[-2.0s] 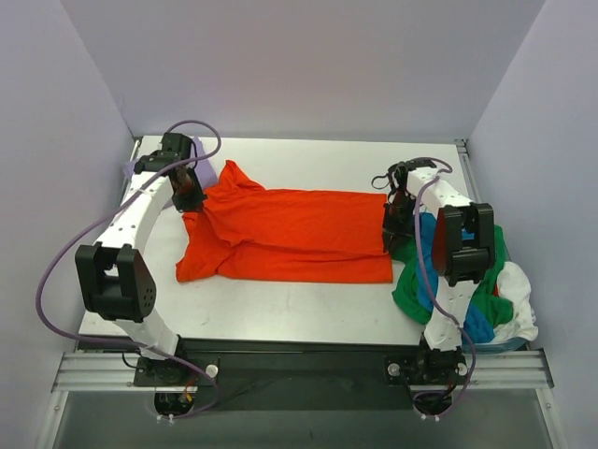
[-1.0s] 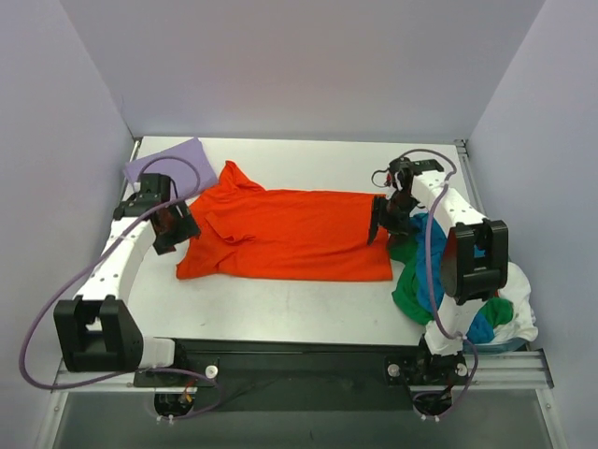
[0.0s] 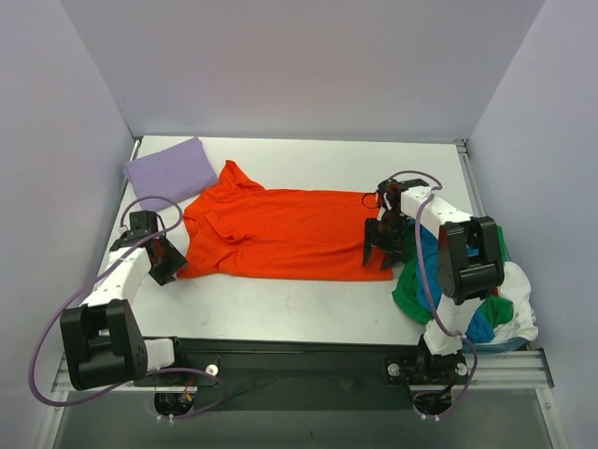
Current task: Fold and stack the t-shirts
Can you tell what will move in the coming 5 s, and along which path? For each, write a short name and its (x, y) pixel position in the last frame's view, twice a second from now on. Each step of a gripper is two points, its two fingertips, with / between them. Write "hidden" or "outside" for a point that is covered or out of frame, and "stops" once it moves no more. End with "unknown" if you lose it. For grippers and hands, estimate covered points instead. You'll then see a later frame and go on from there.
orange-red t-shirt: (278, 232) (278, 232) (278, 232) (273, 235) (274, 235) (275, 238) (277, 242) (277, 243) (277, 243) (276, 246) (272, 264)
robot's left gripper: (174, 278)/(185, 268) (179, 278)/(184, 274) (173, 270)/(173, 270) (167, 269)/(167, 269) (168, 271)/(168, 271) (165, 270)/(165, 270) (160, 274)/(167, 270) (147, 254)/(164, 246) (206, 262)/(222, 251) (210, 278)/(225, 263) (198, 299)/(212, 280)
robot's right gripper: (364, 265)/(381, 269) (365, 266)/(382, 270) (368, 268)/(385, 272) (368, 272)/(386, 275) (374, 285)/(386, 286) (383, 286)/(387, 287) (389, 287)/(393, 288) (372, 265)/(394, 266) (353, 260)/(375, 263) (349, 283)/(369, 287) (346, 310)/(367, 313)

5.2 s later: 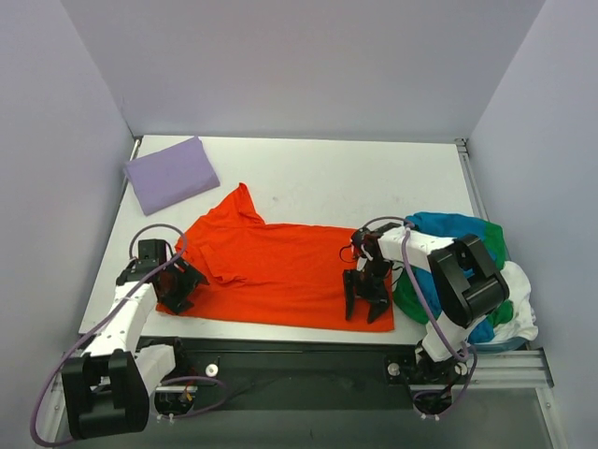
robot's left gripper: (193, 304)/(207, 284) (202, 292)/(218, 277) (212, 288)/(228, 276) (218, 281)/(227, 275) (231, 265)/(232, 264) (245, 257)/(247, 256) (255, 250)/(262, 250) (243, 226)/(258, 223) (203, 267)/(219, 260) (215, 258)/(229, 252) (224, 251)/(238, 246)
robot's right gripper: (347, 319)/(368, 321) (340, 300)/(361, 303) (341, 296)/(362, 298) (341, 296)/(363, 298) (342, 296)/(363, 298) (342, 296)/(363, 298) (340, 294)/(361, 296) (339, 293)/(360, 294) stops

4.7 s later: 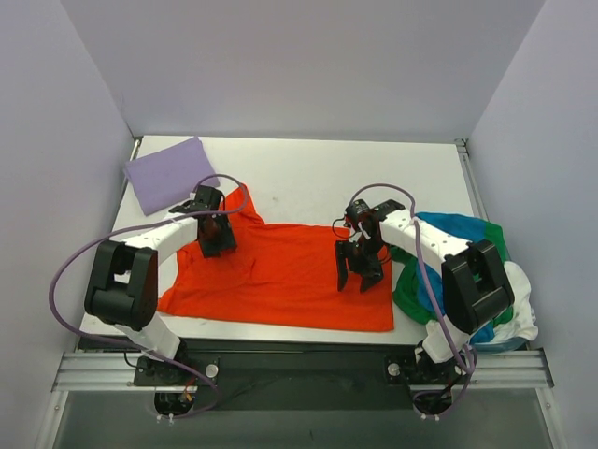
orange-red t-shirt: (274, 272) (274, 272) (274, 273) (272, 276) (270, 280) stops
robot's left gripper: (220, 255)/(234, 250) (225, 241)/(239, 235) (223, 264)/(236, 259) (214, 273)/(228, 267) (210, 279)/(224, 273) (205, 277)/(224, 269) (216, 229)/(234, 222) (219, 221)/(237, 213) (221, 218)/(238, 210) (219, 216)/(236, 208) (219, 211)/(235, 203)
robot's right gripper: (340, 290)/(361, 291) (338, 280)/(360, 281) (339, 275)/(360, 275) (339, 282)/(360, 281) (338, 288)/(359, 287) (338, 285)/(359, 284) (362, 238)/(380, 241) (377, 238)/(392, 240) (377, 237)/(389, 239) (379, 240)/(384, 241) (379, 240)/(382, 241)

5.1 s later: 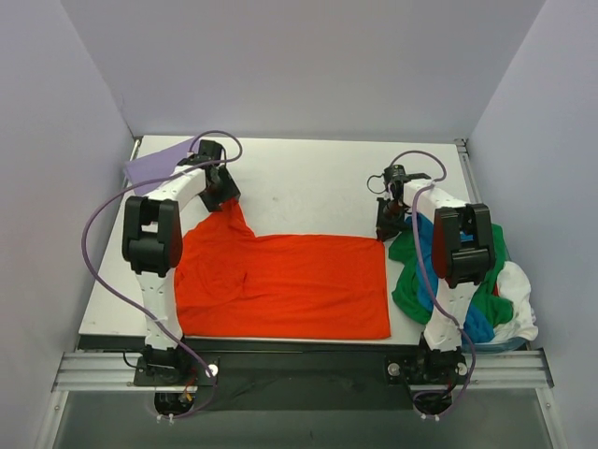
orange-red t-shirt: (270, 283) (270, 283) (270, 283) (270, 283) (270, 283) (274, 260) (276, 257) (276, 259) (276, 265) (276, 270) (276, 270)
robot's left gripper: (221, 210)/(236, 201) (227, 197)/(239, 189) (229, 197)/(237, 191) (232, 198)/(236, 195) (236, 196)/(236, 196) (232, 165)/(232, 165) (222, 180)/(222, 180) (210, 208)/(210, 208) (199, 226)/(199, 226) (190, 233)/(190, 233) (197, 257)/(197, 257)
robot's right gripper: (378, 240)/(382, 241) (377, 240)/(381, 241) (377, 240)/(381, 241) (377, 240)/(381, 241) (377, 240)/(381, 241) (377, 215)/(381, 216) (377, 208)/(381, 209) (379, 220)/(383, 221) (381, 232)/(385, 233) (386, 246)/(390, 247) (379, 252)/(395, 253)

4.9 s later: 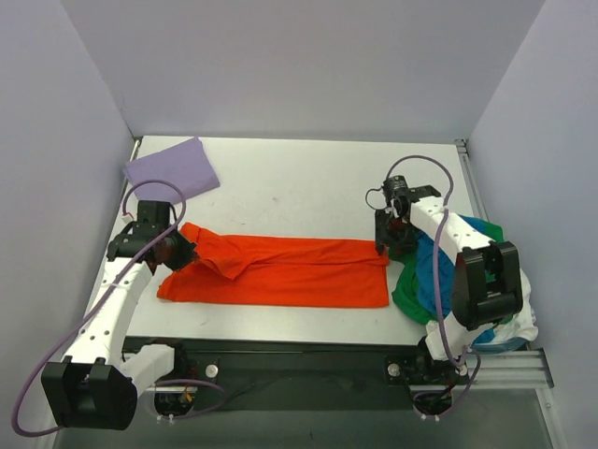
robot's left gripper: (197, 255)/(197, 255) (198, 260)/(198, 260) (195, 261)/(195, 261) (195, 261)/(195, 261) (192, 261)/(192, 261) (194, 263)/(194, 263) (195, 265)/(195, 265) (197, 270)/(197, 270) (198, 275)/(198, 275) (199, 292)/(213, 280) (184, 252)/(196, 242)
robot's right gripper: (380, 254)/(395, 254) (368, 252)/(381, 252) (367, 268)/(379, 268) (338, 237)/(352, 236) (247, 269)/(259, 265) (230, 284)/(244, 280) (228, 280)/(238, 277) (234, 279)/(237, 278) (247, 277)/(251, 276) (256, 286)/(261, 284) (273, 259)/(287, 256)

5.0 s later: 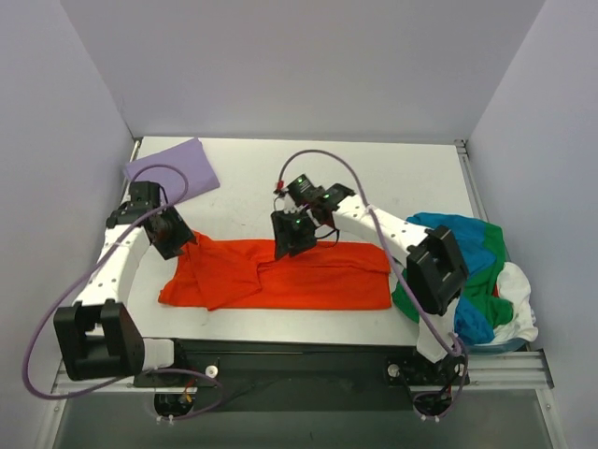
robot's left gripper: (183, 251)/(196, 241) (177, 235)/(188, 226) (180, 232)/(189, 225) (187, 230)/(188, 229) (183, 231)/(183, 231) (169, 239)/(169, 239) (163, 235)/(172, 227) (176, 224)/(187, 213) (193, 251)/(206, 238) (187, 258)/(201, 246) (183, 245)/(199, 232)
robot's right gripper: (278, 256)/(291, 253) (339, 254)/(353, 255) (346, 256)/(359, 258) (346, 255)/(360, 258) (347, 255)/(360, 258) (348, 255)/(361, 258) (348, 254)/(361, 257) (347, 247)/(360, 249) (313, 255)/(326, 254) (310, 255)/(324, 253) (331, 252)/(345, 251)

